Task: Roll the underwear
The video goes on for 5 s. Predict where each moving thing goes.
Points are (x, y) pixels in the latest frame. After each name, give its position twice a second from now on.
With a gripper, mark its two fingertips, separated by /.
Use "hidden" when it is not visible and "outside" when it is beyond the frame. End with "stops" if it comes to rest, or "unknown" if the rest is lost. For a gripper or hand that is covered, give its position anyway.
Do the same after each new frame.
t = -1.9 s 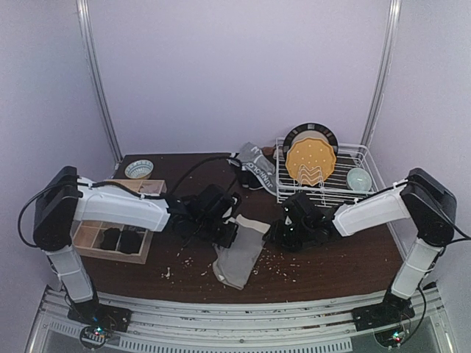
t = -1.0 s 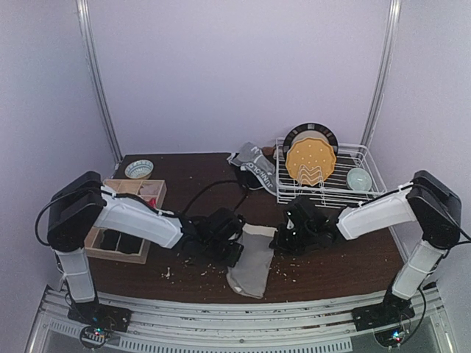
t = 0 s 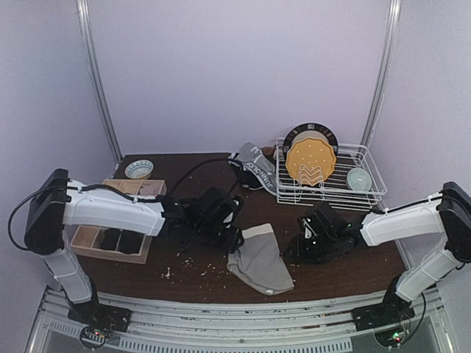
grey underwear with cream waistband: (260, 261) (260, 261) (260, 261) (260, 262) (256, 265) (250, 268) (248, 269) (248, 269) (251, 269) (256, 268) (257, 268)
left gripper: (232, 252)/(240, 245) (235, 254)/(242, 249) (238, 256)/(244, 253) (236, 260)/(242, 256) (232, 262)/(238, 258) (227, 263)/(234, 260) (224, 260)/(230, 256) (220, 261)/(226, 254) (222, 262)/(230, 254) (227, 264)/(237, 254) (229, 262)/(238, 255)
right gripper: (282, 255)/(289, 260) (283, 263)/(290, 267) (284, 270)/(290, 274) (283, 264)/(288, 275) (270, 268)/(277, 280) (254, 274)/(263, 286) (261, 258)/(270, 267) (266, 253)/(272, 258) (271, 251)/(275, 256) (275, 248)/(279, 253) (274, 248)/(279, 253)

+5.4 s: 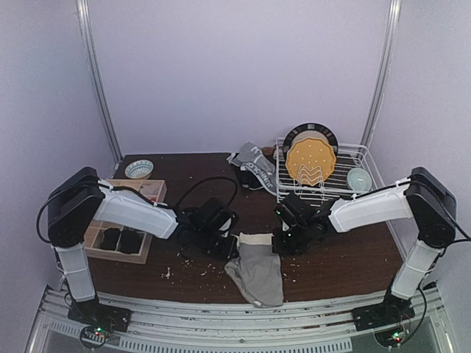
grey underwear with cream waistband: (258, 268) (253, 266) (249, 264) (244, 265) (238, 266) (239, 267) (242, 269) (245, 271) (248, 271) (251, 270) (252, 269)
left gripper: (230, 260)/(238, 255) (231, 254)/(239, 250) (233, 248)/(240, 246) (231, 252)/(239, 249) (236, 252)/(243, 250) (242, 253)/(249, 252) (243, 253)/(250, 251) (247, 258)/(254, 256) (254, 267)/(262, 266) (262, 274)/(270, 274) (265, 279)/(273, 279)
right gripper: (273, 249)/(278, 254) (269, 254)/(275, 259) (265, 259)/(271, 264) (249, 258)/(256, 263) (239, 256)/(247, 262) (241, 258)/(249, 264) (243, 260)/(252, 267) (252, 262)/(260, 268) (266, 261)/(273, 267) (283, 259)/(289, 266) (292, 254)/(298, 261)

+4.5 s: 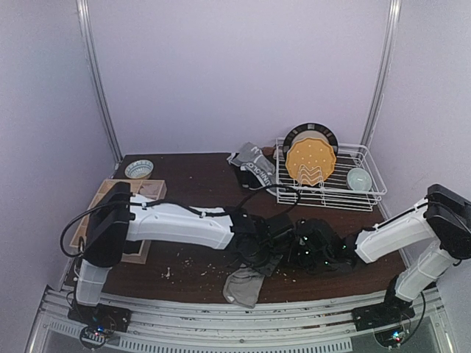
left gripper: (263, 275)/(271, 275) (265, 279)/(273, 279) (265, 279)/(274, 279) (264, 278)/(272, 278) (262, 279)/(270, 279) (252, 280)/(260, 280) (236, 281)/(244, 281) (233, 284)/(241, 284) (233, 285)/(241, 286) (233, 286)/(241, 287) (229, 290)/(237, 289)
right gripper: (284, 259)/(290, 265) (292, 254)/(298, 261) (291, 255)/(297, 261) (287, 256)/(292, 262) (282, 254)/(288, 261) (276, 250)/(282, 256) (273, 242)/(280, 248) (272, 239)/(279, 245) (273, 228)/(281, 234) (274, 226)/(282, 232) (269, 237)/(275, 242)

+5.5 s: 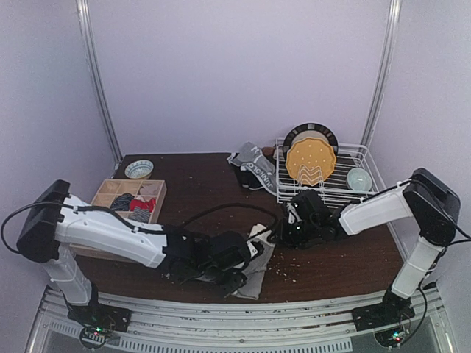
left gripper: (224, 296)/(232, 293) (231, 269)/(240, 265) (236, 285)/(243, 284) (231, 288)/(238, 288) (220, 286)/(229, 282) (194, 277)/(214, 259) (180, 282)/(198, 262) (178, 283)/(195, 265) (180, 286)/(196, 267) (185, 288)/(204, 269) (202, 296)/(226, 280)
right gripper: (267, 238)/(274, 243) (258, 239)/(266, 244) (263, 256)/(269, 261) (262, 244)/(269, 250) (258, 234)/(267, 242) (248, 255)/(266, 268) (232, 288)/(256, 301) (230, 297)/(253, 308) (233, 299)/(254, 310) (242, 295)/(259, 305) (251, 287)/(266, 294)

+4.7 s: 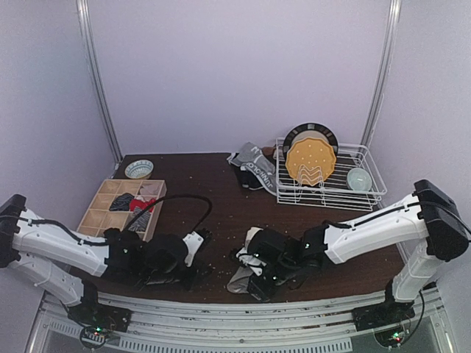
grey underwear with cream waistband: (250, 263) (253, 261) (255, 261) (257, 260) (257, 260) (258, 262) (258, 265) (258, 263) (258, 263) (259, 263) (271, 268)
left gripper: (188, 289)/(210, 271) (213, 297)/(234, 281) (233, 294)/(247, 279) (253, 291)/(261, 277) (257, 290)/(264, 277) (258, 288)/(265, 278) (249, 297)/(262, 282) (245, 293)/(256, 289) (243, 292)/(254, 291) (243, 292)/(254, 291) (238, 292)/(250, 290)
right gripper: (249, 290)/(262, 301) (252, 286)/(266, 292) (253, 285)/(266, 291) (255, 285)/(266, 290) (255, 284)/(266, 289) (255, 279)/(265, 284) (262, 284)/(275, 291) (267, 287)/(279, 295) (267, 290)/(281, 299) (263, 291)/(282, 300) (262, 293)/(277, 298)

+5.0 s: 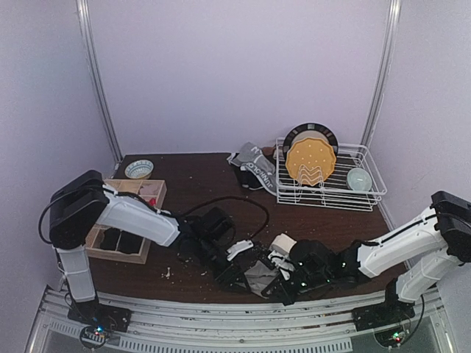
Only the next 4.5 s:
left gripper: (238, 292)/(250, 290) (227, 296)/(242, 283) (240, 292)/(257, 276) (234, 288)/(252, 280) (234, 293)/(255, 287) (244, 282)/(255, 279) (246, 281)/(255, 278) stops
right gripper: (262, 293)/(277, 299) (265, 289)/(273, 294) (264, 288)/(272, 294) (264, 288)/(272, 293) (265, 288)/(273, 293) (265, 288)/(273, 293) (269, 289)/(277, 294) (263, 287)/(281, 299) (262, 291)/(283, 304) (261, 293)/(282, 307)

